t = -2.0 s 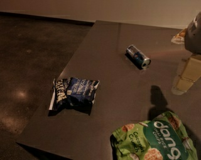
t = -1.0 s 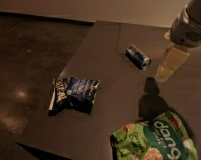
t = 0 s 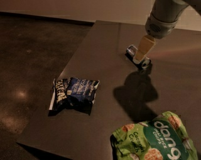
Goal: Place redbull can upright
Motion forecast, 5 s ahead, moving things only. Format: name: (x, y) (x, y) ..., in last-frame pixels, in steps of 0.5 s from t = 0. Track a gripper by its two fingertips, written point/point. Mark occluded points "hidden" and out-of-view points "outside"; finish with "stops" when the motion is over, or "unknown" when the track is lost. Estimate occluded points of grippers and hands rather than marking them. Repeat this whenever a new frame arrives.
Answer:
blue and silver Red Bull can: (139, 57) (139, 57) (139, 57) (139, 57) (139, 57) (138, 57) (138, 57) (141, 51) (145, 44) (149, 37) (152, 32)
robot gripper: (136, 62)/(158, 34) (134, 59)/(160, 36) (131, 60)/(158, 41) (128, 62)/(155, 46) (129, 63)/(151, 51) (131, 63)/(147, 54) (136, 61)/(143, 55) (140, 56)/(145, 50) (146, 50)/(150, 43) (152, 43)/(153, 35) (160, 36)/(158, 28)

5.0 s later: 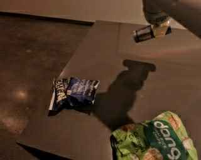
blue and silver Red Bull can: (152, 32) (152, 33) (151, 34) (151, 34) (151, 32) (150, 33) (150, 36) (146, 38) (141, 37) (136, 37) (134, 37)
robot gripper: (160, 36)/(158, 28) (160, 35)/(156, 27) (160, 35)/(155, 27) (160, 34)/(154, 26) (160, 31)/(152, 24) (160, 31)/(151, 24) (159, 33)/(149, 27) (153, 34)/(144, 28) (148, 34)/(139, 28) (142, 35)/(134, 29) (139, 34)/(131, 29)

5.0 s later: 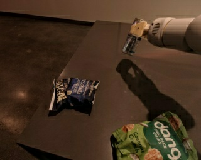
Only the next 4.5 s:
blue and silver Red Bull can: (134, 37) (134, 37) (133, 38) (132, 42) (130, 45) (122, 49) (120, 50) (119, 52) (118, 52) (117, 53)
robot gripper: (139, 34)/(131, 29) (139, 34)/(131, 30) (138, 34)/(130, 32) (137, 35)/(127, 38) (134, 38)/(124, 43) (126, 42)/(116, 48) (124, 43)/(115, 49) (127, 44)/(112, 51) (134, 42)/(106, 56) (139, 42)/(101, 59)

